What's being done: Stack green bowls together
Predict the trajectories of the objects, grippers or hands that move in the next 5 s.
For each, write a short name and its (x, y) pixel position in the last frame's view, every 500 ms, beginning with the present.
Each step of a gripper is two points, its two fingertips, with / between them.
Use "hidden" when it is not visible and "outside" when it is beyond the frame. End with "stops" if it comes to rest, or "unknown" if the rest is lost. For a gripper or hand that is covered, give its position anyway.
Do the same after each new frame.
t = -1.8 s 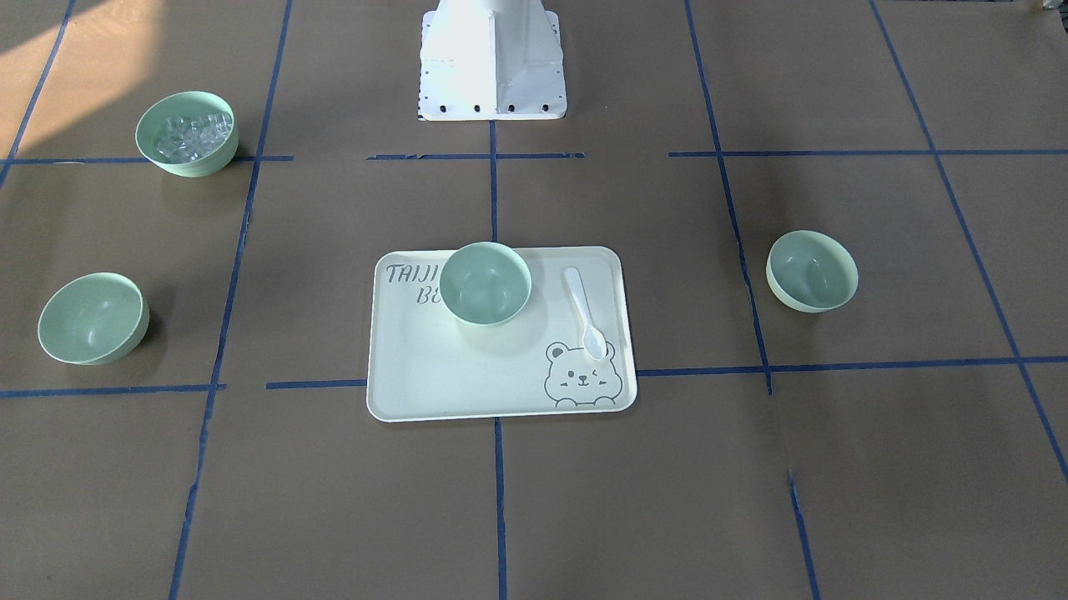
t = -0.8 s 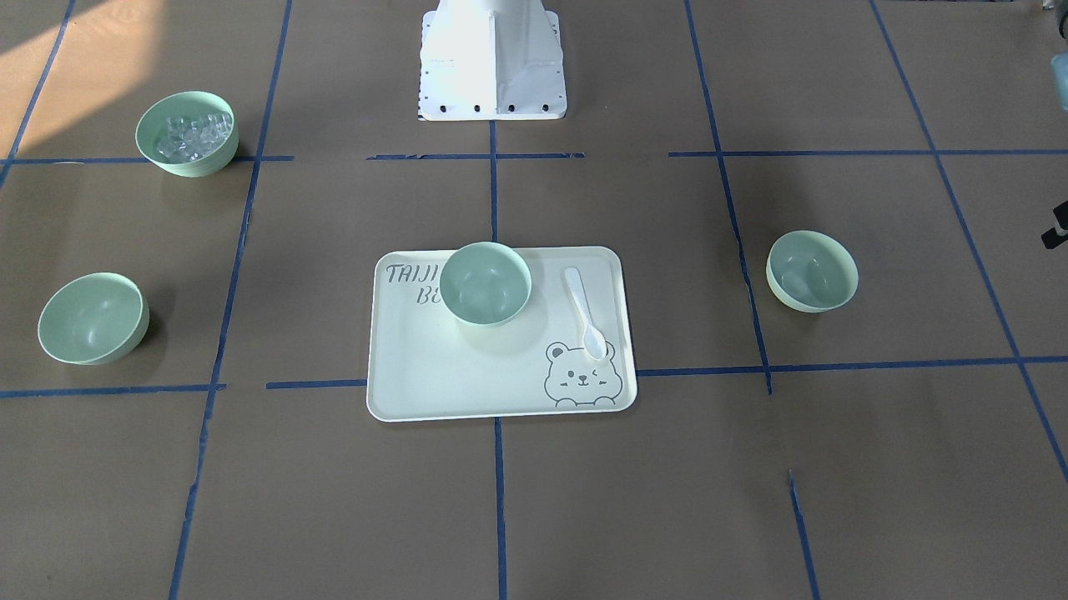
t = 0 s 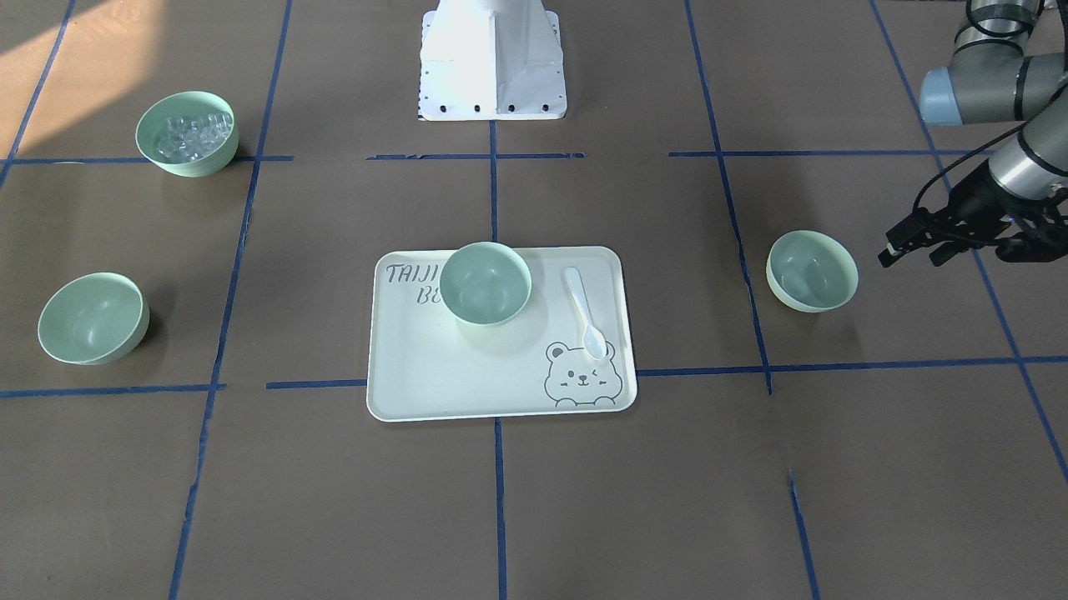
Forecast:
empty green bowl: (811, 272) (811, 272) (808, 271) (795, 267) (769, 258) (743, 248) (710, 245) (625, 242) (547, 242) (515, 253) (490, 264)
empty green bowl: (93, 318) (93, 318) (93, 318) (93, 318) (93, 318) (93, 318) (93, 318) (81, 317) (70, 317) (61, 316) (53, 314)
robot's left gripper: (932, 262)/(884, 262) (876, 265)/(830, 267) (851, 268)/(825, 269) (835, 264)/(833, 265) (823, 239)/(821, 240) (784, 237)/(782, 238) (751, 234)/(748, 234) (676, 221)/(674, 222) (583, 229)/(581, 229) (541, 242)/(539, 243) (532, 249)/(530, 250)
robot's right gripper: outside outside outside (9, 284)/outside (36, 300)/outside (67, 319)/(4, 325) (82, 324)/(29, 330) (67, 327)/(61, 328) (40, 329)/(37, 330) (24, 329)/(21, 330) (23, 328)/(20, 329)

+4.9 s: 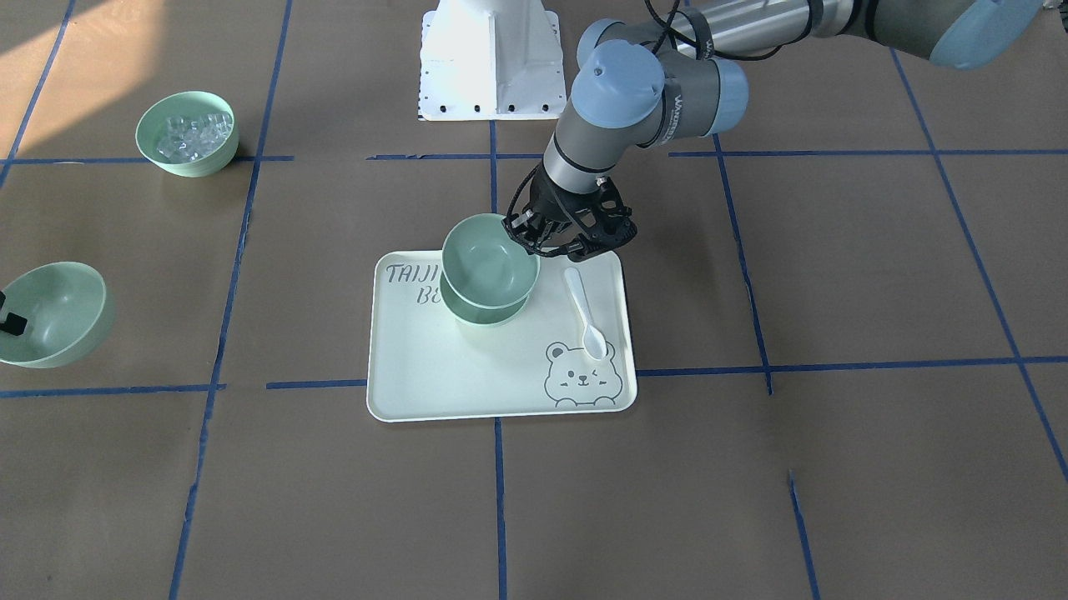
empty green bowl: (53, 315) (53, 311) (64, 308) (184, 304) (316, 292) (431, 268) (477, 265) (480, 270) stops
robot's left gripper: (533, 247)/(531, 248) (528, 257)/(526, 258) (537, 254)/(515, 261) (583, 244)/(528, 259) (685, 236)/(622, 251) (785, 244)/(718, 258) (852, 251)/(781, 264) (861, 253)/(790, 265) (861, 253)/(791, 266) (894, 254)/(820, 264) (1030, 245)/(951, 243)
robot's right gripper: (24, 328)/(21, 329) (22, 327)/(18, 328) (22, 324)/(19, 325) (126, 324)/(123, 325) (291, 309)/(288, 310) (395, 282)/(391, 283) (437, 273)/(434, 274) (446, 272)/(439, 273) (459, 273)/(403, 280) (348, 275)/(278, 284) (157, 273)/(78, 290)

